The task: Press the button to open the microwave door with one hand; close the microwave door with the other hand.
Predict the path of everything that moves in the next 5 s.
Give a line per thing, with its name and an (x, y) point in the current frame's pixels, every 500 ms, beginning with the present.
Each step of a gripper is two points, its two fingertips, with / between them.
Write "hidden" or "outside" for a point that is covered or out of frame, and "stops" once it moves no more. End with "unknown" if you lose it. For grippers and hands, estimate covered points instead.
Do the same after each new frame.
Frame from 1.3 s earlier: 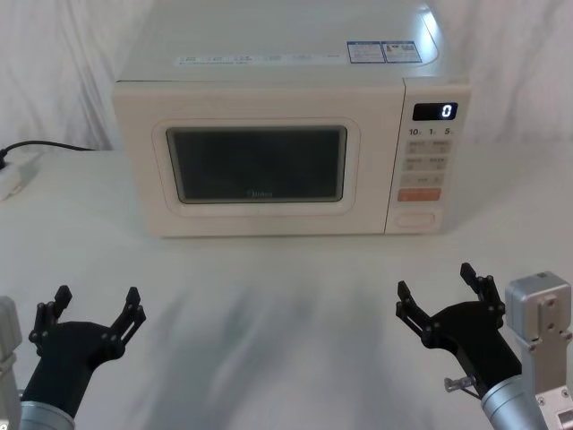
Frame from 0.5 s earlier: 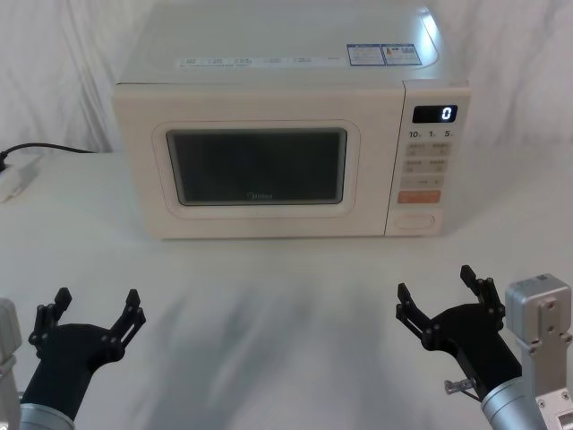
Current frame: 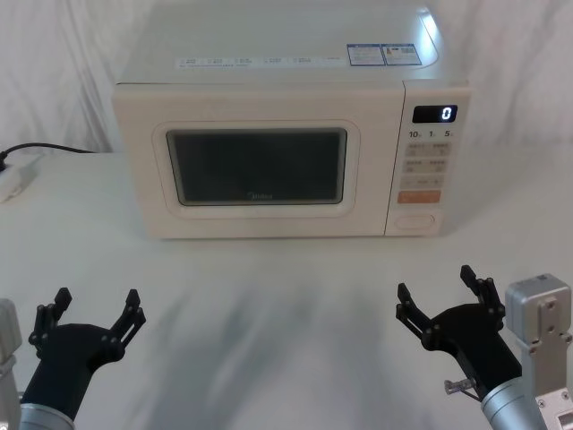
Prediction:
robot's right gripper: (400, 278)/(461, 263) (400, 278)/(461, 263) (402, 277)/(459, 263) (414, 274)/(446, 266) (430, 274)/(435, 273) (432, 274)/(434, 274) (427, 273)/(429, 272) (416, 256)/(418, 256) (413, 243)/(415, 243) (412, 234)/(414, 234) (406, 222)/(407, 222)

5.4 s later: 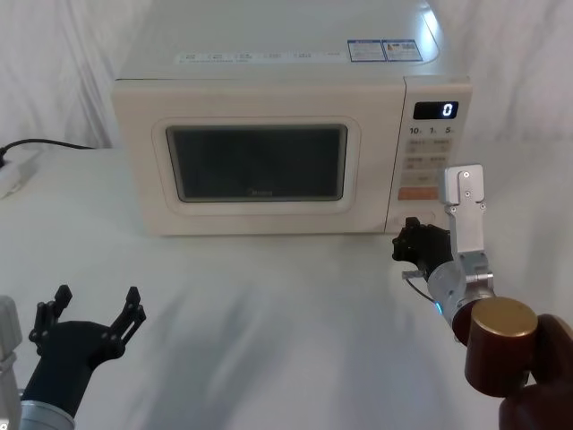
microwave door: (261, 161) (261, 161) (261, 161) (261, 161) (261, 161) (261, 163) (254, 172) (219, 210) (189, 241) (181, 245) (181, 245)
robot's right gripper: (407, 217)/(409, 217) (410, 215)/(411, 215) (412, 214)/(414, 214) (413, 215)/(414, 215) (414, 214)/(416, 214) (413, 212)/(414, 212) (410, 212)/(411, 211) (411, 212)/(413, 211) (406, 225)/(407, 225) (415, 230)/(416, 230) (443, 241)/(464, 238)

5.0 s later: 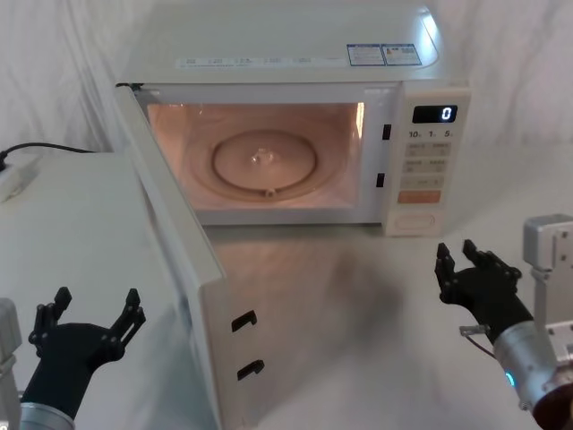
robot's left gripper: (63, 288)/(128, 288) (63, 288)/(128, 288) (63, 288)/(128, 288) (63, 288)/(128, 288) (63, 288)/(128, 288) (63, 288)/(128, 288) (63, 288)/(128, 288) (65, 288)/(127, 288) (79, 287)/(113, 287) (91, 291)/(97, 291) (93, 292)/(95, 292)
robot's right gripper: (443, 241)/(464, 238) (454, 250)/(503, 247) (450, 250)/(508, 247) stops

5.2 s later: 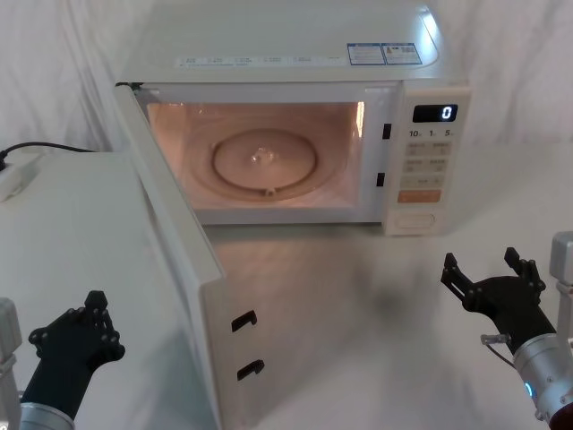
microwave door: (181, 245) (181, 245) (181, 245) (181, 245) (199, 239) (228, 224) (247, 203) (258, 186) (260, 173) (261, 165) (262, 162)
robot's left gripper: (93, 292)/(95, 292) (92, 273)/(94, 273) (84, 243)/(86, 243) (121, 218)/(123, 219) (176, 198)/(178, 198) (222, 173)/(224, 174) (247, 155)/(249, 155) (255, 138)/(257, 138) (257, 124)/(259, 124) (261, 118)/(263, 118) (263, 111)/(265, 112)

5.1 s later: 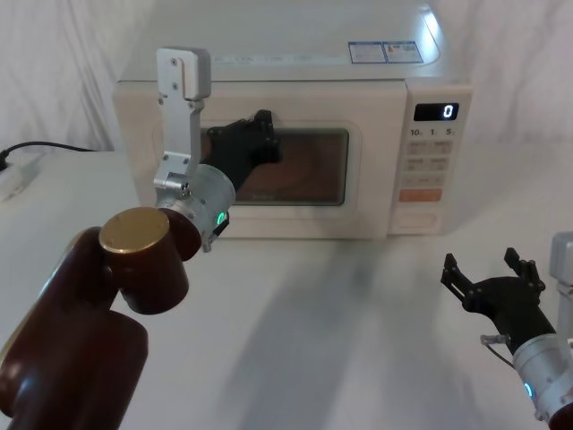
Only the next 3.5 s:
robot's left gripper: (263, 111)/(265, 111) (265, 111)/(267, 111) (267, 115)/(269, 115) (245, 131)/(246, 131) (185, 165)/(187, 165) (124, 219)/(126, 220) (96, 253)/(115, 254) (67, 263)/(115, 264)

